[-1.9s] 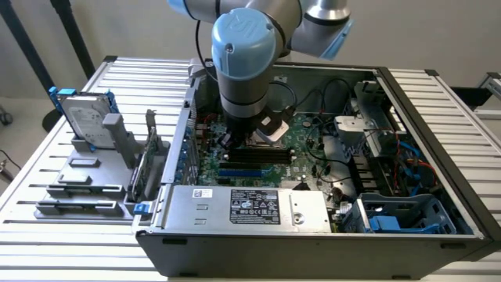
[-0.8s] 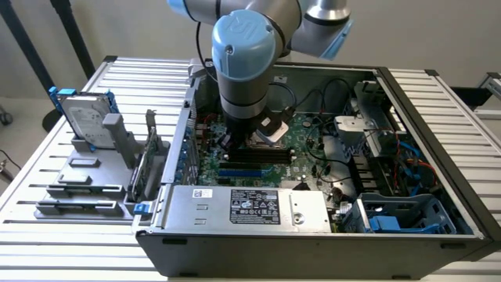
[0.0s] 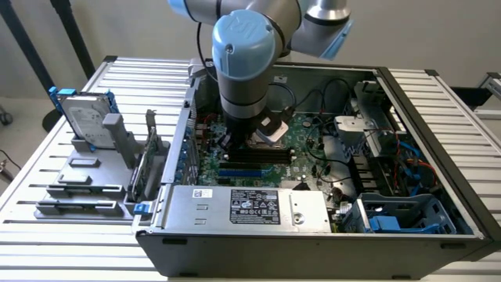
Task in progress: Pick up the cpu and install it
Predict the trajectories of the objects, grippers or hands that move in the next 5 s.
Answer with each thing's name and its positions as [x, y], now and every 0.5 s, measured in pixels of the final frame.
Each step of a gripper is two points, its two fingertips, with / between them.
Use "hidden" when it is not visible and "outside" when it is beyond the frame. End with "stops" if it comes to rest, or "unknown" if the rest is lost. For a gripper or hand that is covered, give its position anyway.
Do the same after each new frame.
gripper: [244, 146]/[244, 146] [244, 146]/[244, 145] [243, 146]/[244, 146] [243, 146]/[244, 146] [243, 146]/[244, 146] [244, 140]/[244, 140] [243, 136]/[243, 136] [242, 133]/[242, 133] [240, 132]/[241, 132] stops

